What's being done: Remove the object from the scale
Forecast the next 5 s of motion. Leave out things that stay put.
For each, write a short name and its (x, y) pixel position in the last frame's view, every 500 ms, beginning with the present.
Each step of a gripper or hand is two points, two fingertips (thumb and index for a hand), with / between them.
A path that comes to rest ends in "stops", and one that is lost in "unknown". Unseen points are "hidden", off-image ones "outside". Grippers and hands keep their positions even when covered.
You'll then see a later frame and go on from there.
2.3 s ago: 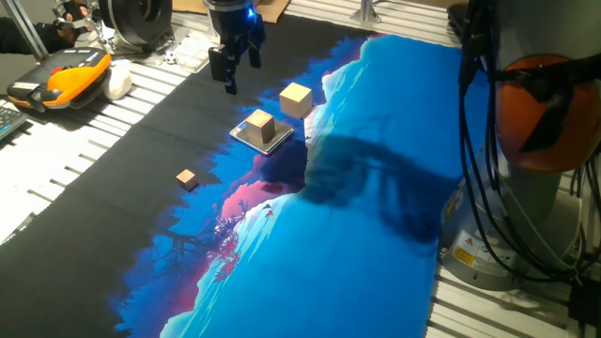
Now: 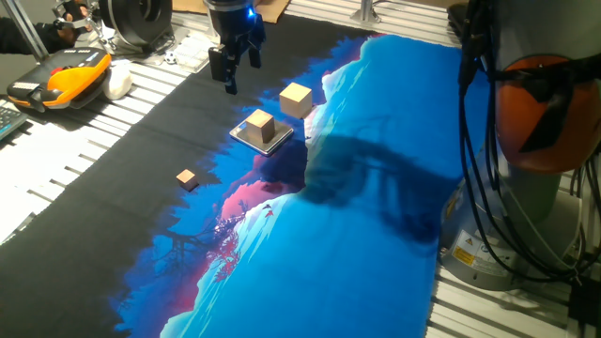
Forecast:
operator's hand: (83, 11)/(90, 27) (83, 11)/(90, 27) (83, 11)/(90, 27) (83, 11)/(90, 27) (82, 11)/(90, 27) (78, 10)/(85, 26) (57, 4)/(66, 18) (40, 2)/(47, 12) (37, 2)/(44, 11) (45, 1)/(52, 8) (53, 0)/(62, 4)
gripper: (233, 90)/(256, 66) (234, 90)/(256, 67) (240, 89)/(253, 76) (245, 85)/(249, 82) (247, 83)/(247, 83) (247, 83)/(247, 83) (246, 83)/(246, 83) (246, 83)/(246, 83) (246, 83)/(246, 83) (252, 85)/(262, 76) (259, 84)/(276, 68)

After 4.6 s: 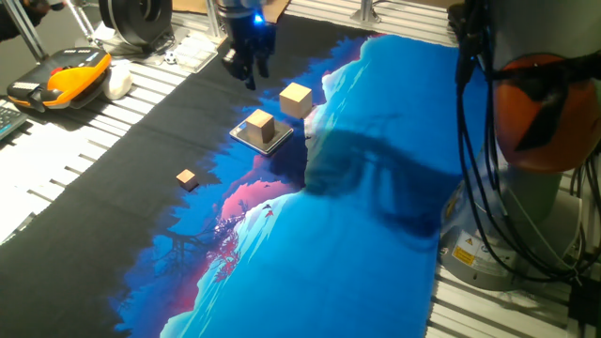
operator's hand: (47, 1)/(54, 8) (54, 0)/(64, 3) (53, 0)/(62, 5) (43, 2)/(52, 10) (39, 2)/(48, 10) (39, 2)/(48, 11) (42, 4)/(52, 13) (50, 8)/(60, 20) stops
gripper: (254, 86)/(265, 77) (261, 81)/(278, 65) (276, 69)/(288, 58) (283, 63)/(290, 57) (286, 60)/(286, 60) (284, 63)/(292, 57) (281, 71)/(299, 57) (278, 85)/(300, 66) (281, 90)/(303, 71) (283, 96)/(305, 78) (279, 94)/(301, 75)

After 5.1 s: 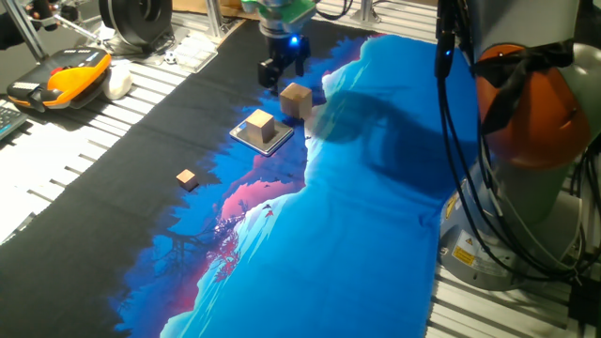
operator's hand: (46, 9)/(55, 22) (41, 8)/(51, 21) (40, 8)/(50, 21) (39, 8)/(49, 20) (42, 2)/(51, 10) (42, 1)/(50, 8) (40, 2)/(48, 10) (38, 3)/(46, 12) (38, 4)/(47, 14) stops
gripper: (272, 93)/(297, 74) (261, 94)/(288, 77) (259, 93)/(286, 76) (264, 95)/(282, 78) (270, 93)/(277, 84) (274, 89)/(274, 89) (259, 100)/(268, 94) (252, 116)/(271, 102) (245, 123)/(272, 105) (245, 129)/(273, 111) (249, 130)/(266, 115)

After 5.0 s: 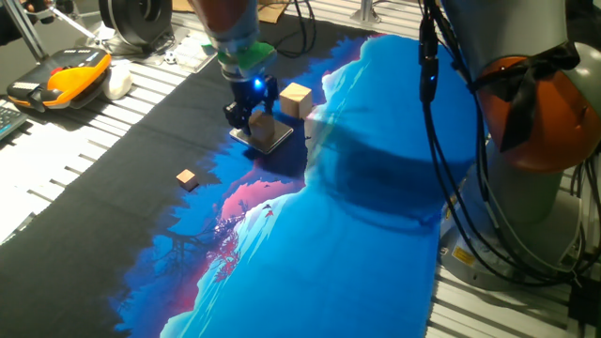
medium wooden cube: (260, 126) (262, 123) (267, 108) (272, 92) (270, 84) (265, 79) (264, 80) (266, 85) (268, 90) (269, 95) (269, 96)
operator's hand: (39, 6)/(48, 17) (37, 3)/(46, 13) (36, 1)/(43, 7) (35, 0)/(43, 3) outside outside outside outside outside outside outside
gripper: (249, 130)/(266, 115) (251, 125)/(263, 113) (259, 106)/(270, 94) (264, 92)/(274, 80) (261, 84)/(269, 73) (256, 79)/(265, 68) (255, 82)/(264, 70) (258, 88)/(268, 76) (260, 95)/(270, 84) (257, 95)/(271, 81) (253, 90)/(269, 75)

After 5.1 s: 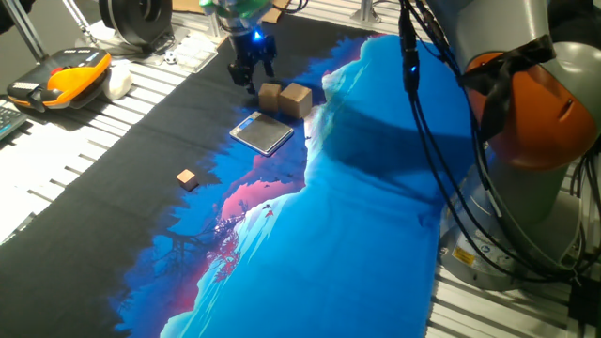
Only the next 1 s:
gripper: (253, 90)/(269, 75) (266, 80)/(273, 71) (277, 81)/(278, 81)

